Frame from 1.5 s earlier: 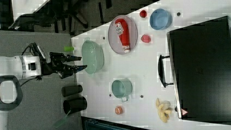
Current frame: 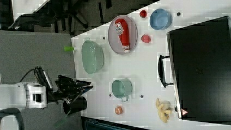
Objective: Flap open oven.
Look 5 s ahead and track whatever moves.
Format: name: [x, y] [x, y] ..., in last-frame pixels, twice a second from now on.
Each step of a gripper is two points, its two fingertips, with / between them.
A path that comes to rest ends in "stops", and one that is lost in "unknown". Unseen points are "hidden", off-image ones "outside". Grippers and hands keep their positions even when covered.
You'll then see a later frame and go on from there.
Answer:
oven door with black handle: [170, 71] [170, 71] [170, 71] [170, 71] [170, 71] [170, 71] [167, 70] [166, 70] [165, 70] stops
robot gripper: [91, 83]/[93, 87] [112, 80]/[115, 83] [136, 76]/[138, 79] [150, 74]/[152, 76] [164, 72]/[165, 74] [172, 71]/[172, 73] [165, 70]/[165, 72] [161, 71]/[162, 72] [159, 72]/[159, 73] [154, 71]/[154, 73] [136, 67]/[137, 69]

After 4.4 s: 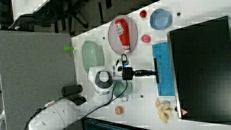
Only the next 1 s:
robot gripper: [156, 72]/[156, 74] [144, 67]/[145, 69] [105, 67]/[107, 69]

